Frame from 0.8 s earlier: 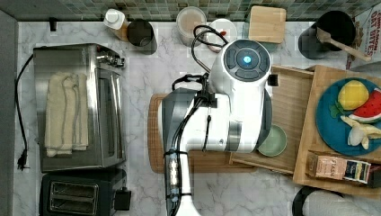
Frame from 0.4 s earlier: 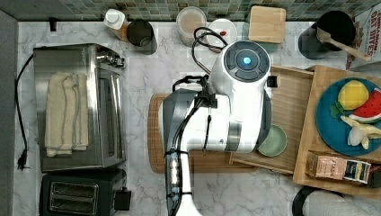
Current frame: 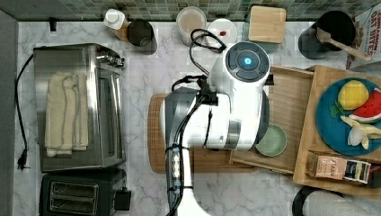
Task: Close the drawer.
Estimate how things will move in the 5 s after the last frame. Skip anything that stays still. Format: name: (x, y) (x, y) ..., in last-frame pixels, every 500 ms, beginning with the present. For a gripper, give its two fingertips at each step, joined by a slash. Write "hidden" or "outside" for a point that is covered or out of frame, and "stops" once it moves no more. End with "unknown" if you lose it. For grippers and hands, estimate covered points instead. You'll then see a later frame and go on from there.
wooden drawer with black handle: (270, 116) (270, 116) (270, 116) (270, 116) (270, 116) (270, 116) (274, 117) (283, 119) (305, 123) (327, 127) (330, 128)
small green bowl: (270, 140) (270, 140) (270, 140) (270, 140) (270, 140) (270, 140) (274, 141) (283, 143) hidden hidden hidden
gripper: (217, 102)/(212, 98) (209, 87)/(205, 84) (198, 88)/(193, 86) (202, 102)/(197, 100) (206, 101)/(201, 100) (210, 100)/(205, 98) (223, 100)/(219, 99) (236, 103)/(232, 102) (256, 106)/(251, 106) (287, 113)/(282, 112) (288, 112)/(283, 112)

